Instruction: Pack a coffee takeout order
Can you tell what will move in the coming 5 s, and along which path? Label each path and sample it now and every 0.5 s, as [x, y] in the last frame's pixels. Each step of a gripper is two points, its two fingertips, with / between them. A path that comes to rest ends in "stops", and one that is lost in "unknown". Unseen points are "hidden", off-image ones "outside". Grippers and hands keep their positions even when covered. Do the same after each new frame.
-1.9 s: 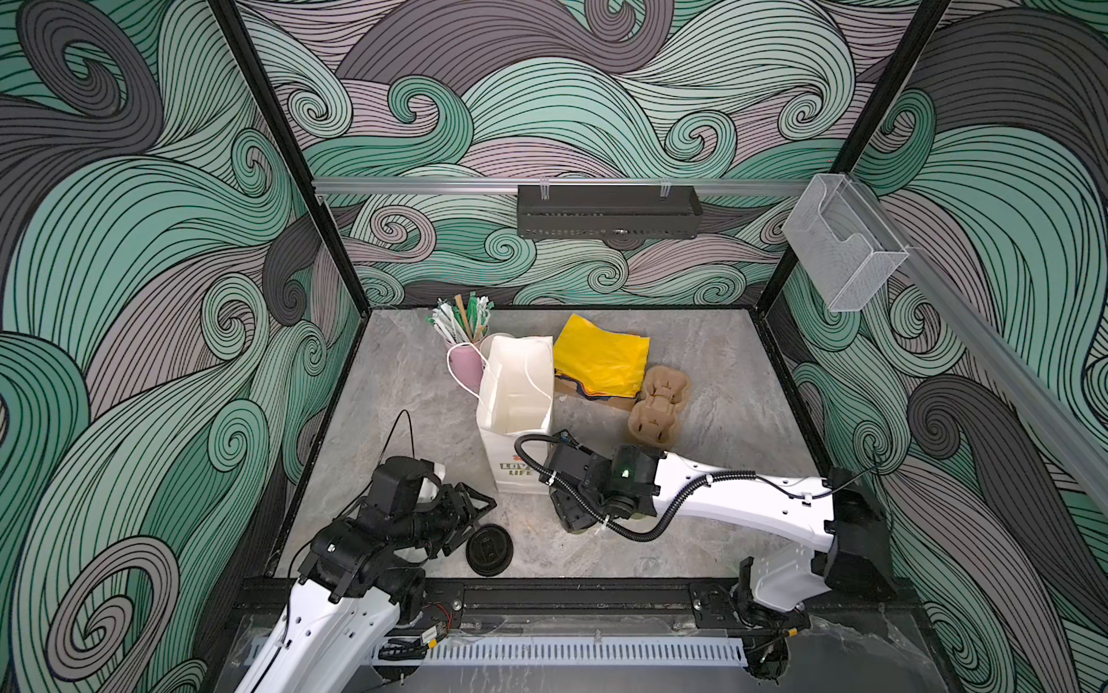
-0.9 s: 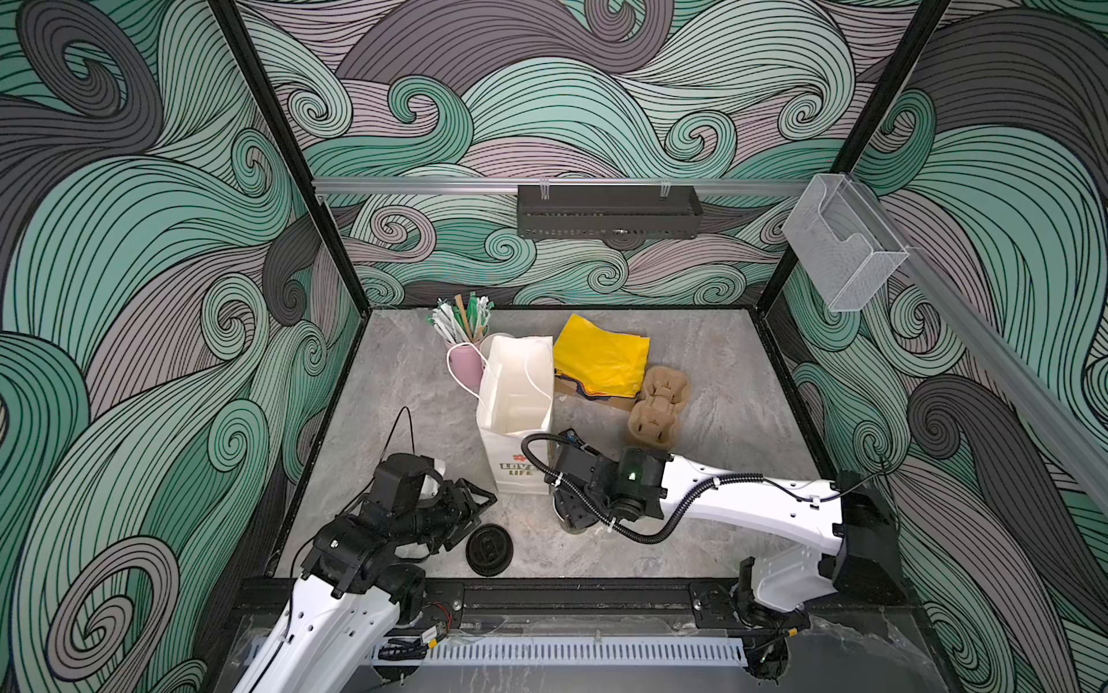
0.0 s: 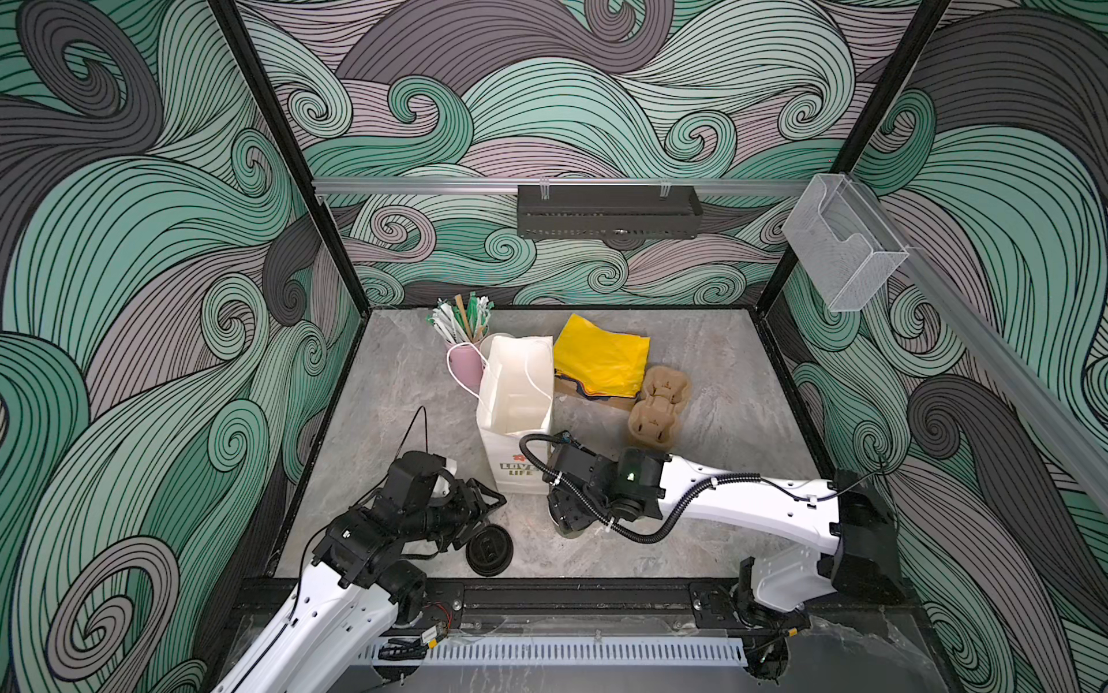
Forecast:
robot's left gripper: [490, 521]/[506, 501] [510, 523]/[526, 506] [527, 513]/[541, 498] [520, 513]/[534, 499] [520, 522]/[535, 507] [536, 522]/[551, 504] [542, 528]/[556, 512] stops
robot's right gripper: [555, 512]/[588, 495] [555, 515]/[588, 496] [555, 517]/[588, 497] [556, 520]/[586, 498] [556, 524]/[584, 498] [554, 530]/[578, 500] [553, 530]/[578, 499] [550, 536]/[578, 500] [554, 517]/[585, 484] [614, 526]/[630, 523] [589, 533]/[605, 532]

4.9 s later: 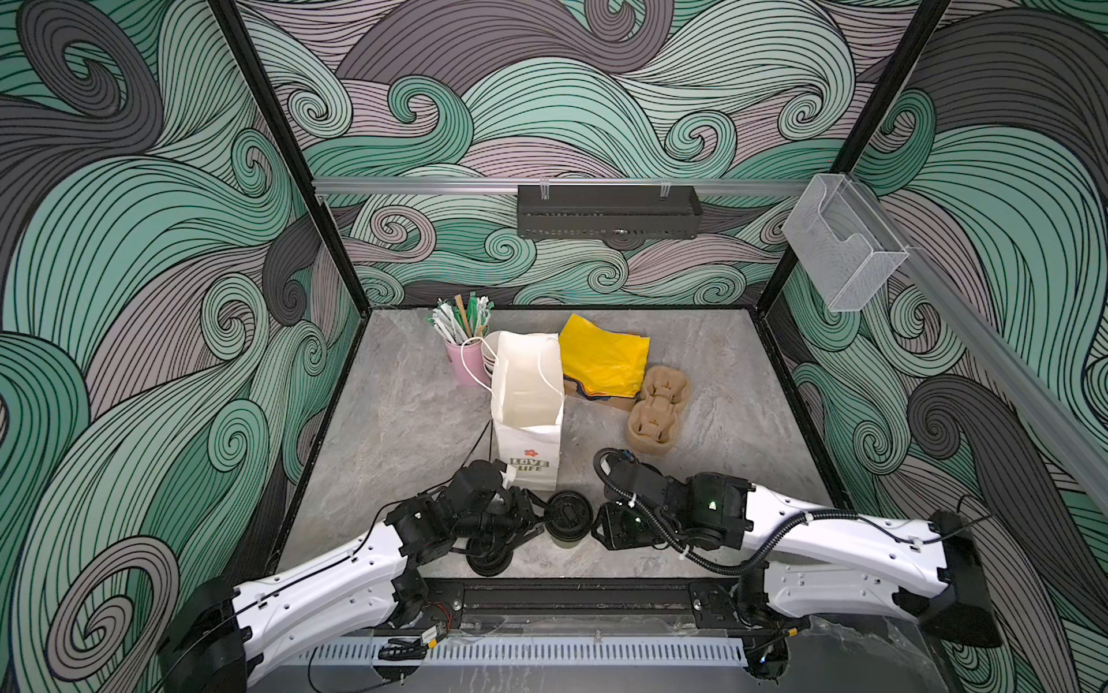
robot's left gripper: [543, 530]/[556, 516] [543, 530]/[556, 516] [542, 531]/[556, 517] [542, 531]/[555, 517] [539, 530]/[556, 513] [521, 529]/[543, 511] [458, 521]/[478, 504] [403, 433]/[443, 417] [428, 388]/[467, 368] [441, 378]/[476, 356] [433, 373]/[465, 348]
robot's right gripper: [592, 532]/[608, 531] [586, 534]/[599, 533] [586, 533]/[599, 532] [588, 534]/[607, 531] [593, 522]/[617, 519] [607, 516]/[633, 514] [632, 463]/[658, 464] [655, 426]/[683, 434] [652, 405]/[680, 412] stops

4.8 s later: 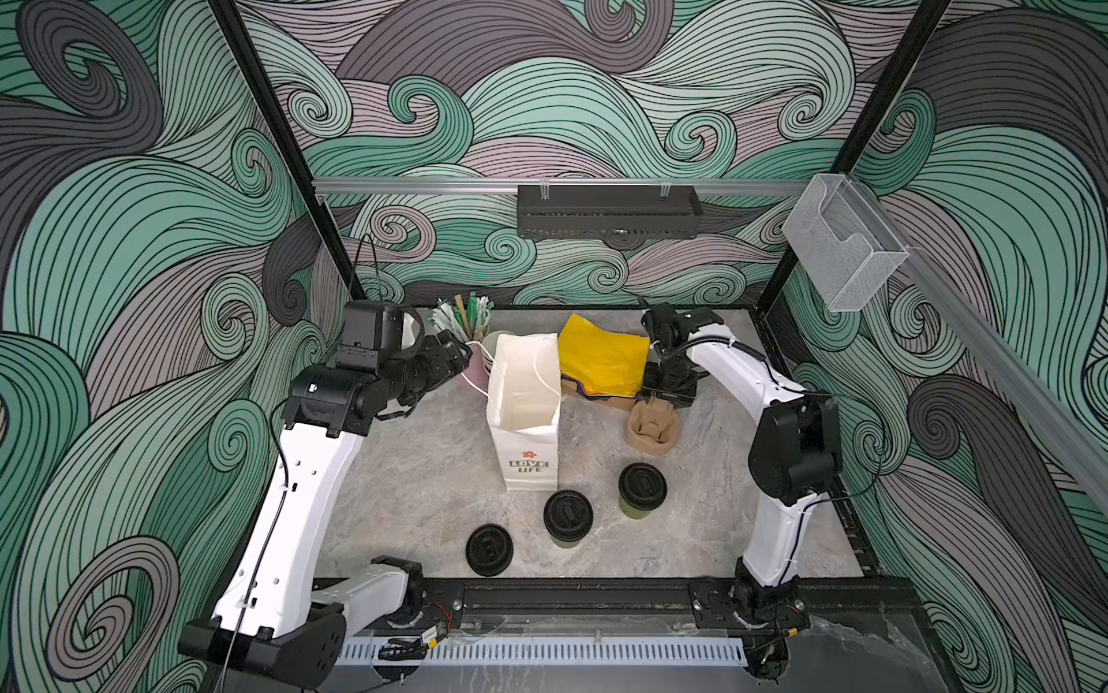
brown pulp cup carrier: [658, 407] [658, 407] [658, 407] [658, 407] [661, 405] [667, 401] [683, 404] [676, 411] [642, 410] [565, 404] [507, 395]
robot's left gripper: [436, 374]/[469, 351] [433, 373]/[464, 348] [436, 372]/[465, 348] [437, 372]/[466, 347] [440, 372]/[469, 348] [443, 372]/[472, 349] [446, 365]/[477, 343] [458, 368]/[481, 354] [472, 370]/[473, 369] stops
robot's right gripper: [649, 401]/[674, 407] [649, 402]/[671, 407] [650, 400]/[670, 405] [653, 401]/[669, 405] [655, 402]/[667, 405] [663, 397]/[676, 400] [683, 394]/[697, 398] [682, 410]/[697, 413] [643, 402]/[657, 404] [555, 402]/[569, 402] [498, 390]/[511, 391]

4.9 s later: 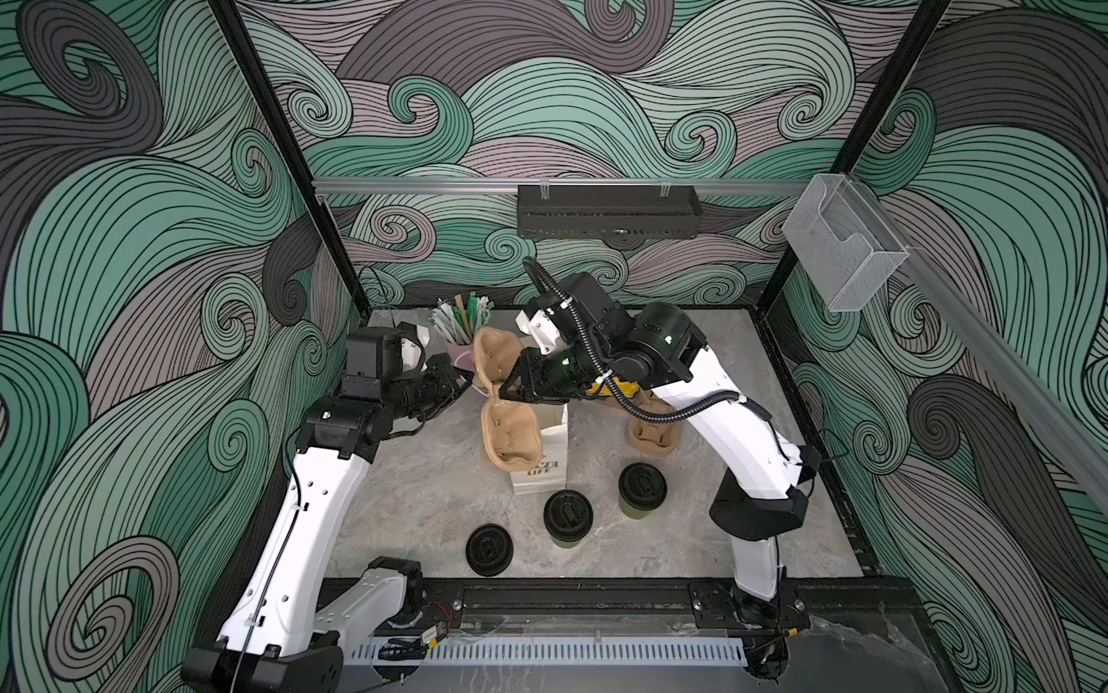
brown pulp cup carrier: [505, 398] [513, 380] [521, 371] [527, 372] [535, 381] [536, 395] [539, 402] [541, 407] stops
robot's left gripper: [473, 377]/[474, 376] [471, 382]/[472, 381] [473, 383]/[474, 382] [474, 385]/[475, 384] [479, 381]/[479, 380] [480, 380]/[481, 380] [482, 380]/[483, 379] [496, 378]/[497, 378] [495, 379]/[495, 378] [490, 389]/[501, 379] [478, 387]/[498, 372]
robot's right gripper: [503, 393]/[516, 394] [510, 373]/[523, 375] [519, 363]/[532, 364] [524, 363]/[538, 363] [534, 376]/[548, 376] [531, 393]/[545, 392] [536, 398]/[551, 398] [535, 400]/[552, 402] [526, 391]/[550, 395] [563, 384]/[599, 385] [568, 402]/[589, 401]

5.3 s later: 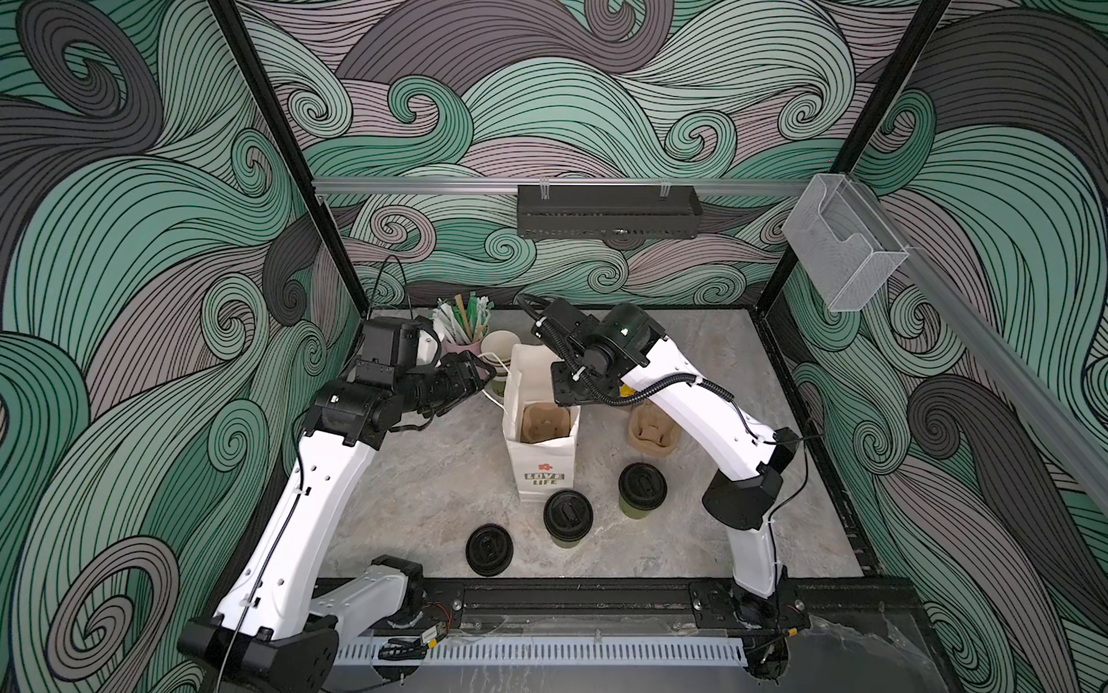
white paper bag: [542, 423] [542, 419] [521, 422] [509, 430] [507, 432] [511, 434] [512, 439] [517, 437] [523, 428] [515, 439] [514, 442]
brown pulp cup carrier: [545, 409] [542, 407] [517, 416] [501, 431] [503, 433] [515, 431] [519, 436] [521, 439] [518, 433] [505, 443] [502, 445]
robot's left gripper: [471, 388]/[496, 372] [486, 386]/[490, 383] [469, 404]/[493, 390] [459, 423]/[471, 415] [465, 438]/[467, 437] [468, 449]/[469, 448] [468, 458]/[469, 457] [473, 454]/[474, 453] [478, 437]/[479, 436] [450, 437]/[476, 415] [455, 429]/[476, 412]
robot's right gripper: [564, 395]/[586, 394] [571, 389]/[573, 389] [547, 393]/[549, 393] [527, 388]/[528, 388] [526, 393]/[527, 392] [527, 395]/[528, 395] [513, 406]/[514, 405] [514, 411]/[515, 410] [520, 404]/[548, 383] [540, 401]/[577, 386] [535, 400]/[547, 396]

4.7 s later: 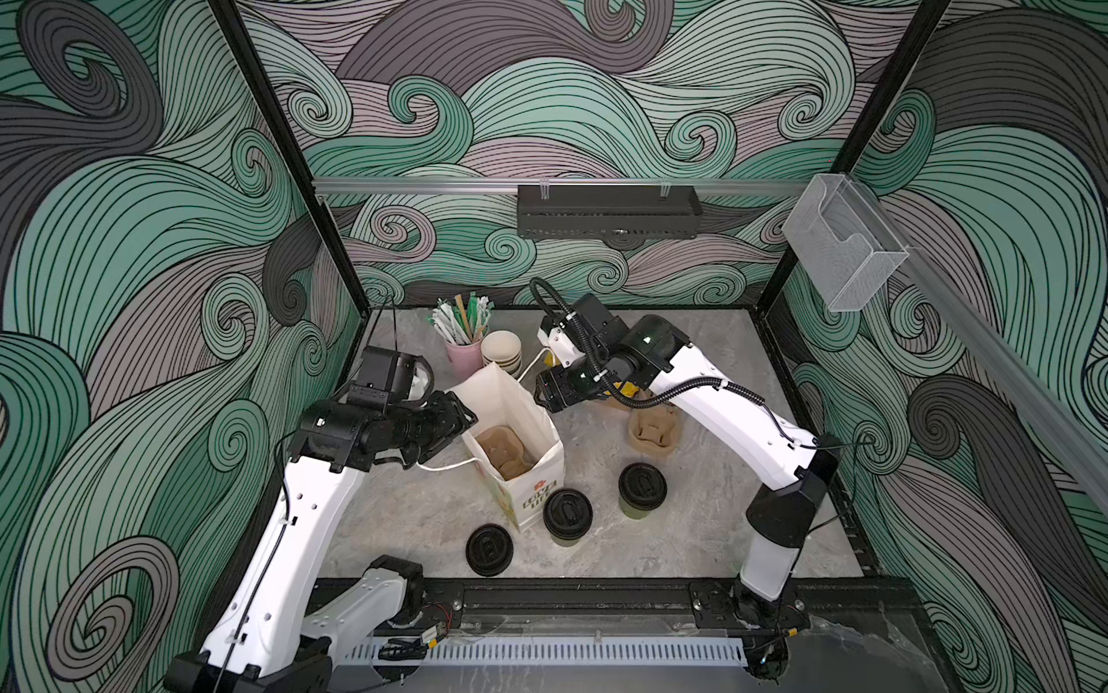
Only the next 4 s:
robot's left gripper: [453, 439]/[477, 418] [456, 430]/[471, 418] [479, 405]/[480, 404] [470, 415]/[471, 414] [447, 416]/[471, 400] [425, 417]/[468, 387] [394, 421]/[437, 386] [386, 454]/[429, 419] [394, 449]/[435, 417]
robot's right gripper: [537, 400]/[568, 387] [535, 398]/[540, 397] [535, 395]/[536, 395] [538, 393]/[540, 393] [537, 390]/[541, 389] [525, 388]/[559, 382] [561, 372]/[602, 362] [631, 457]/[673, 453] [631, 493]/[683, 481]

